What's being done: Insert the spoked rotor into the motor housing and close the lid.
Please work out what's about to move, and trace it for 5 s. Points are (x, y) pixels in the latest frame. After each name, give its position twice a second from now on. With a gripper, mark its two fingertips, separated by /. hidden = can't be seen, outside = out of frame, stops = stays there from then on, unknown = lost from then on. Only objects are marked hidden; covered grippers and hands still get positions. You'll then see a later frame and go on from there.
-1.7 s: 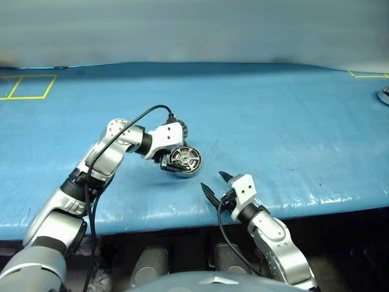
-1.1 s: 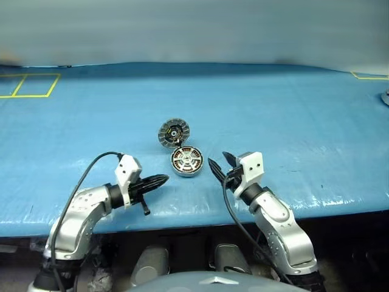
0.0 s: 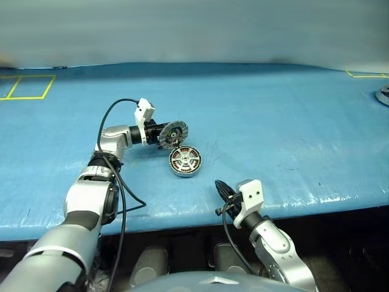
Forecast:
round silver lid: (173, 134) (186, 155) (188, 159) (188, 159) (188, 159) (187, 158) (186, 158) (185, 158) (186, 158) stops
left gripper: (177, 129)/(176, 127) (190, 153)/(189, 151) (191, 159)/(190, 157) (186, 164)/(184, 163) (178, 171)/(176, 170) (174, 176)/(172, 175) (174, 178)/(172, 177) (173, 175)/(172, 174) (176, 162)/(173, 161) (178, 152)/(176, 151) (178, 155)/(176, 153)
right gripper: (215, 181)/(218, 180) (215, 177)/(217, 176) (216, 164)/(218, 162) (204, 163)/(210, 155) (190, 166)/(200, 150) (181, 165)/(193, 147) (179, 163)/(191, 147) (178, 164)/(189, 147) (179, 164)/(190, 147) stops

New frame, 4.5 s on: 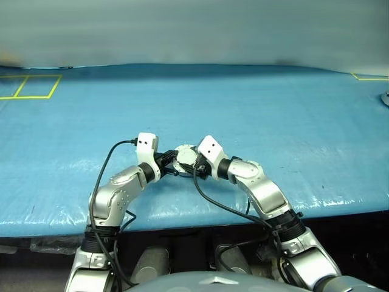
round motor housing: (186, 162) (188, 164) (192, 165) (195, 166) (195, 166) (195, 166) (194, 167) (192, 167) (190, 168) (192, 166) (197, 161)
round silver lid: (187, 158) (188, 159) (192, 161) (195, 162) (196, 162) (196, 162) (194, 162) (192, 162) (191, 163) (193, 161) (198, 157)
left gripper: (178, 152)/(176, 151) (178, 155)/(176, 153) (182, 157)/(180, 155) (185, 157)/(182, 157) (185, 156)/(183, 159) (185, 156)/(184, 159) (184, 156)/(182, 158) (182, 156)/(180, 158) (181, 155)/(179, 158) (181, 156)/(179, 158) (187, 153)/(184, 159)
right gripper: (179, 164)/(191, 147) (180, 165)/(192, 149) (182, 169)/(198, 152) (195, 164)/(214, 156) (206, 158)/(216, 159) (204, 156)/(209, 165) (199, 159)/(204, 173) (199, 164)/(201, 172) (190, 172)/(193, 179) (191, 170)/(195, 177) (196, 166)/(199, 173)

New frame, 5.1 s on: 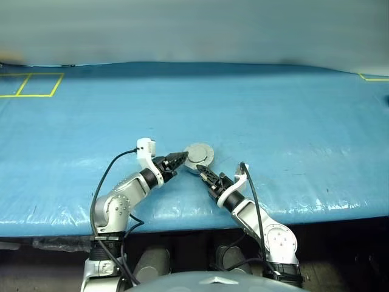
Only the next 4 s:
round motor housing: (198, 160) (187, 154) (175, 149) (172, 149) (170, 143) (160, 128) (159, 119) (145, 128) (153, 127)
round silver lid: (199, 156) (187, 150) (174, 145) (172, 145) (170, 141) (160, 126) (159, 116) (145, 125) (152, 123)
left gripper: (188, 152)/(185, 159) (183, 143)/(180, 157) (177, 134)/(175, 156) (173, 133)/(171, 149) (170, 130)/(168, 145) (162, 117)/(160, 130) (162, 108)/(160, 120) (148, 120)/(145, 130) (154, 164)/(134, 161)
right gripper: (196, 165)/(200, 173) (186, 161)/(189, 169) (175, 157)/(178, 164) (174, 159)/(180, 166) (183, 165)/(200, 164) (201, 173)/(224, 162) (205, 177)/(230, 168) (204, 175)/(229, 166) (199, 176)/(222, 167)

